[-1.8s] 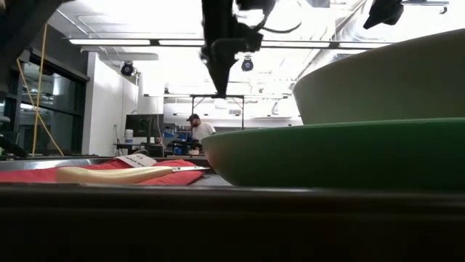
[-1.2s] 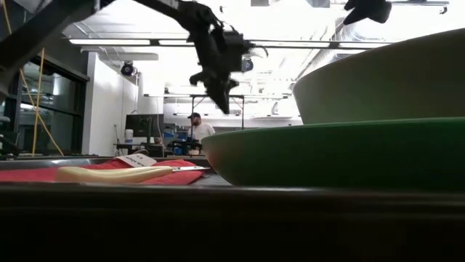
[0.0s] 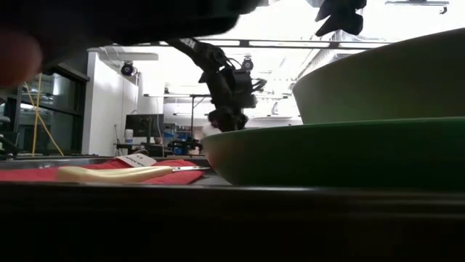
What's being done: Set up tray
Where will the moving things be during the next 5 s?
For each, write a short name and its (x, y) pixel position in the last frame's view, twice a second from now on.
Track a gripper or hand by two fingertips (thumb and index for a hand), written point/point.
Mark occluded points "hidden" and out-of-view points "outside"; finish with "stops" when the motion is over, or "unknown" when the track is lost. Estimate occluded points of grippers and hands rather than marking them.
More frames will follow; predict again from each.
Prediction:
hand on the left: (11, 36)/(23, 64) outside (29, 95)/(47, 132) (27, 112)/(46, 153) (15, 91)/(33, 132) outside outside outside outside outside outside
robot's left gripper: (244, 147)/(239, 147) (251, 153)/(250, 150) (245, 155)/(245, 156) (249, 155)/(248, 157) (249, 155)/(250, 155) (256, 118)/(258, 114) (223, 71)/(223, 66) (196, 60)/(191, 53) (169, 71)/(164, 62) (158, 72)/(151, 62) (169, 64)/(161, 54)
robot's right gripper: (312, 22)/(315, 33) (312, 21)/(314, 32) (314, 19)/(315, 31) (316, 20)/(317, 32) (316, 20)/(316, 32) (315, 26)/(317, 36) (279, 66)/(283, 73) (254, 97)/(256, 101) (243, 137)/(244, 139) (241, 140)/(243, 142) (244, 146)/(248, 150)

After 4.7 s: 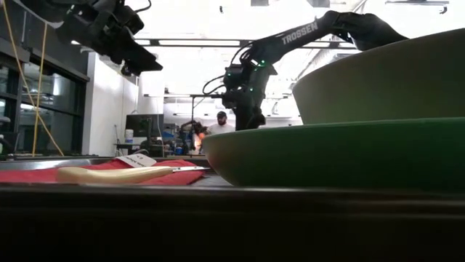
white bowl: (389, 93) (389, 93) (389, 93) (386, 94) (384, 95) (372, 89) (372, 92) (376, 99) (380, 101) (382, 103) (387, 95)
robot's right gripper: (237, 139)/(241, 142) (258, 152)/(260, 155) (247, 153)/(246, 153) (242, 155)/(241, 154) (243, 156)/(243, 154) (248, 156)/(249, 155) (255, 161)/(256, 161) stops

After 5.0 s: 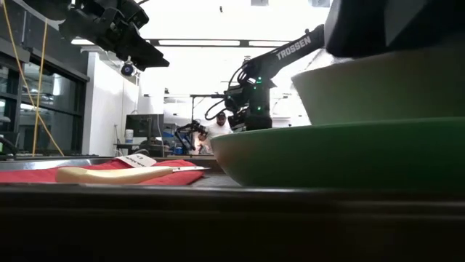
white bowl: (387, 95) (395, 90) (395, 91) (395, 91) (395, 91) (395, 91) (394, 91) (392, 91) stops
robot's right gripper: (257, 161)/(258, 162) (247, 142)/(249, 144) (246, 114)/(247, 114) (267, 93)/(267, 93) (329, 94)/(329, 94) (413, 140)/(413, 140) (417, 164)/(417, 164) (407, 168)/(407, 168) (391, 159)/(403, 167) (382, 159)/(395, 167) (374, 169)/(386, 176)

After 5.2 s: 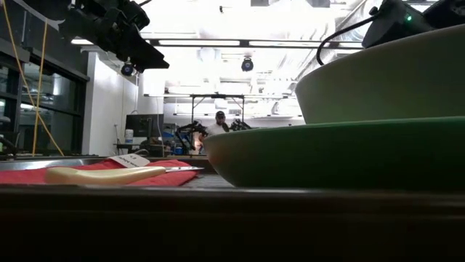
metal tray: (227, 201) (229, 206) (231, 209) stops
red cloth napkin: (97, 174) (97, 182) (102, 196) (118, 202) (125, 202) (138, 197) (149, 192) stops
cream-handled knife: (121, 175) (123, 180) (128, 183) (166, 184) (182, 184) (196, 184) (208, 183) stops
green plate: (341, 155) (351, 159) (361, 162) (379, 162) (387, 162) (391, 163) stops
white bowl: (389, 90) (402, 91) (414, 89) (435, 95) (445, 95) (447, 101) (449, 106) stops
orange cup: hidden (347, 141) (361, 140) (395, 139) (405, 138) (402, 139) stops
robot's left gripper: (170, 68)/(164, 59) (170, 68)/(164, 59) (169, 68)/(164, 58) (169, 68)/(164, 58) (169, 68)/(164, 58) (169, 68)/(164, 58) (169, 68)/(164, 58) (169, 68)/(164, 58) (161, 59)/(157, 46) (121, 34)/(115, 16) (118, 39)/(114, 23)
robot's right gripper: (378, 174)/(391, 181) (391, 181)/(393, 182) (414, 184)/(416, 185) outside outside (449, 154)/(459, 158) (433, 124)/(445, 131) (398, 46)/(404, 51) (414, 18)/(413, 31) (400, 1)/(398, 13) (397, 22)/(398, 30)

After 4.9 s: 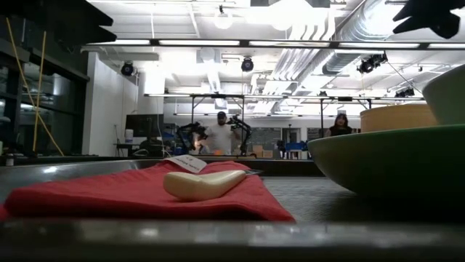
robot's left gripper: (118, 39)/(114, 23) (118, 39)/(115, 24) (142, 66)/(142, 57) (187, 112)/(186, 108) (224, 127)/(218, 129) (238, 142)/(230, 146) (250, 147)/(246, 152) (246, 157)/(245, 161) (243, 162)/(244, 160) (248, 164)/(248, 161) (245, 166)/(246, 162)
robot's right gripper: (394, 20)/(395, 28) (408, 13)/(409, 21) (406, 16)/(408, 23) (405, 16)/(407, 23) (406, 16)/(408, 23) (406, 14)/(407, 22) (404, 16)/(405, 24) (402, 21)/(403, 29) (399, 16)/(399, 25) (396, 12)/(397, 21) outside/(391, 9)

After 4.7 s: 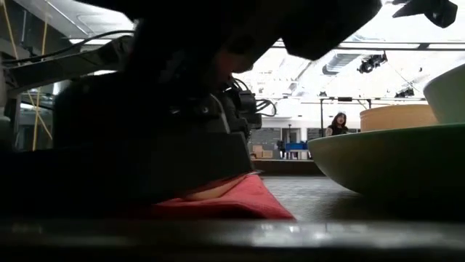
red cloth napkin: (149, 192) (153, 200) (156, 203) stops
robot's left gripper: (247, 166)/(248, 162) (246, 166)/(246, 161) (247, 165)/(248, 161) (247, 164)/(248, 162) (246, 163)/(246, 163) (219, 163)/(219, 163) (217, 162)/(214, 161) (228, 153)/(218, 151) (229, 158)/(215, 157) (247, 158)/(229, 161) (242, 166)/(225, 169)
robot's right gripper: (393, 4)/(393, 14) outside/(391, 7) outside/(389, 3) outside/(389, 3) outside/(389, 3) outside/(390, 2) outside/(390, 2) outside/(392, 1) stops

